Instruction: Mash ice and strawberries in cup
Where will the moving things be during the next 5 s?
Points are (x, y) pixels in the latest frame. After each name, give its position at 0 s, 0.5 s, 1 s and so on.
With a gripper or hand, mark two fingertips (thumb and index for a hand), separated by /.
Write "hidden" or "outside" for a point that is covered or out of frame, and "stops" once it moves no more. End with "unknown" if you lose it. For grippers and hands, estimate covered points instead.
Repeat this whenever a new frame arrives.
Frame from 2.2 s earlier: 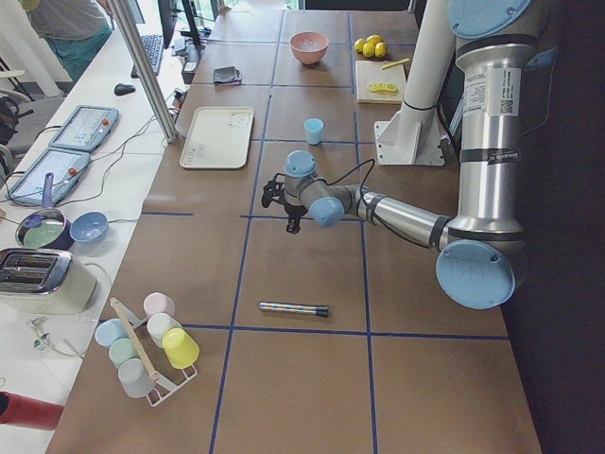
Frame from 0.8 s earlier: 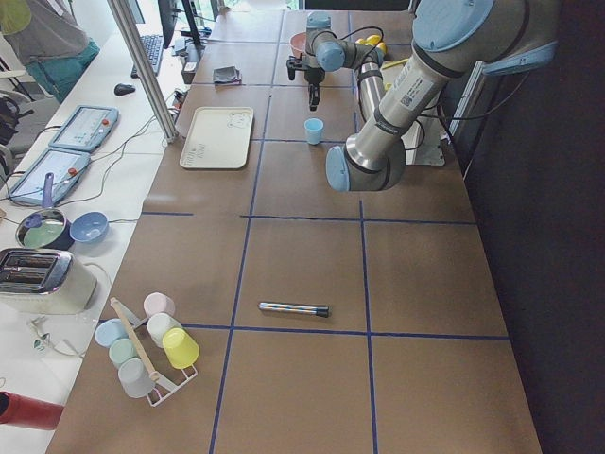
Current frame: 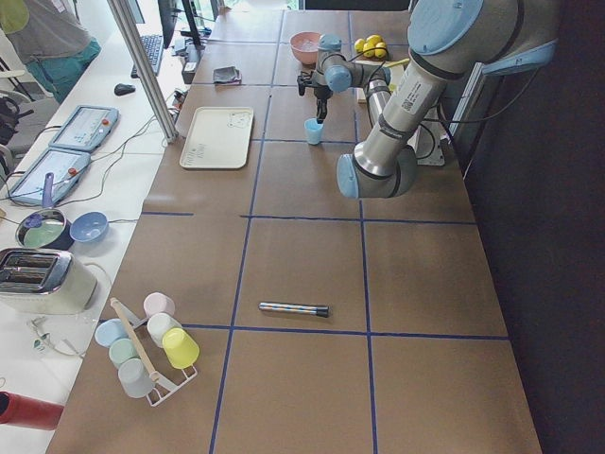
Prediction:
human hand on the left: outside outside outside outside outside outside outside (65, 24)/(67, 31) (65, 49)/(73, 60) (52, 66)/(61, 77) (39, 82)/(48, 94)
human hand on the right: outside outside outside outside outside outside outside (84, 8)/(90, 15) (83, 17)/(89, 24) (69, 26)/(75, 33) (54, 34)/(60, 41)
robot's left gripper: (320, 123)/(319, 118) (310, 121)/(309, 116) (313, 124)/(312, 117) (316, 127)/(316, 112) (300, 146)/(306, 130) (269, 185)/(280, 167) (255, 241)/(267, 218) (257, 297)/(269, 270) (254, 331)/(263, 303) (262, 318)/(270, 291) (268, 318)/(276, 292)
robot's right gripper: outside outside outside outside outside outside outside (302, 2)/outside stops

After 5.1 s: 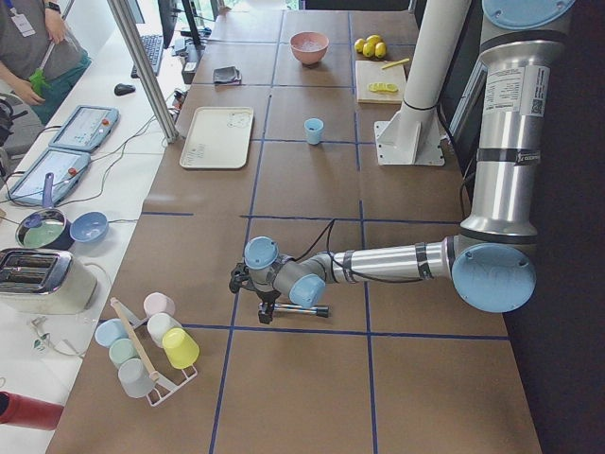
steel muddler with black tip: (294, 308) (294, 308) (278, 265) (260, 217) (250, 187) hidden hidden hidden (312, 85) (317, 96) (316, 101)
human hand on the left: (35, 87)/(44, 99) (31, 84)/(39, 97) (41, 78)/(48, 89) (54, 72)/(59, 81) (61, 68)/(66, 76) outside outside outside outside outside outside
human hand on the right: (50, 36)/(56, 43) (54, 36)/(59, 44) (61, 36)/(66, 44) (68, 37)/(73, 44) (74, 36)/(79, 43) (75, 34)/(81, 42) (77, 32)/(84, 42) (82, 34)/(81, 40) (87, 32)/(84, 37) (93, 26)/(91, 33) (92, 28)/(89, 36)
robot's left gripper: (270, 318)/(278, 293) (274, 317)/(279, 299) (269, 292)/(272, 285) (242, 221)/(248, 216) (237, 144)/(244, 140) (257, 85)/(265, 83) (272, 54)/(280, 53) (292, 56)/(300, 56) (309, 70)/(316, 70) (315, 82)/(322, 81) (314, 90)/(321, 89)

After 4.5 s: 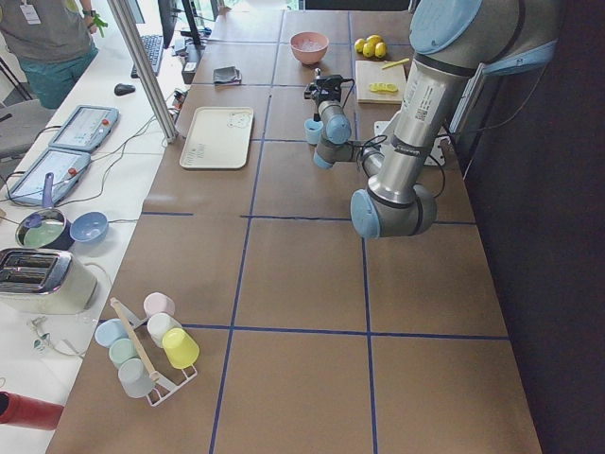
steel muddler with black tip: (317, 96) (316, 100) (316, 105) (315, 103) (313, 95) (311, 88) (306, 94) (298, 118) (293, 157) (287, 196) (291, 234)
human hand on the left: outside outside outside outside outside outside (30, 77)/(33, 85) (64, 57)/(70, 66) (55, 74)/(61, 82) (46, 91)/(52, 98) (48, 75)/(54, 83)
human hand on the right: (94, 26)/(92, 33) (92, 27)/(89, 35) (90, 29)/(87, 38) (88, 31)/(85, 39) (87, 33)/(84, 40) (86, 34)/(83, 41) (81, 33)/(81, 39) (73, 28)/(78, 34) (65, 35)/(70, 43) (56, 43)/(62, 51) (58, 43)/(63, 51)
robot's left gripper: (314, 81)/(321, 80) (315, 89)/(322, 88) (313, 93)/(320, 92) (313, 87)/(320, 86) (306, 70)/(313, 69) (301, 61)/(308, 58) (296, 74)/(302, 70) (283, 111)/(287, 107) (267, 156)/(271, 152) (267, 200)/(268, 195) (273, 245)/(274, 239)

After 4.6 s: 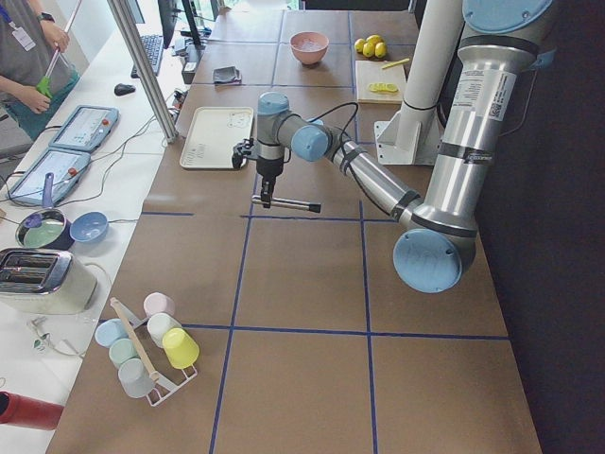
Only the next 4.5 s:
steel muddler with black tip: (286, 203) (292, 241) (298, 279) (301, 298) stops
human hand on the left: (44, 94)/(50, 101) (49, 71)/(55, 79) (54, 49)/(60, 57) (60, 30)/(65, 37) (67, 16)/(71, 20) (74, 1)/(77, 3) (80, 5)/(85, 10) (85, 10)/(91, 16) (74, 12)/(82, 21) (71, 18)/(79, 27)
human hand on the right: (55, 44)/(60, 52) (58, 43)/(64, 51) (62, 41)/(67, 51) (71, 43)/(78, 50) (87, 50)/(99, 48) (102, 57)/(120, 47) stops
robot's left gripper: (267, 208)/(269, 202) (273, 255)/(274, 248) (278, 295)/(280, 287) (284, 306)/(285, 298) (275, 307)/(278, 287) (261, 312)/(269, 284) (251, 322)/(263, 290) (265, 326)/(273, 290) (274, 329)/(281, 294) (276, 335)/(282, 299)

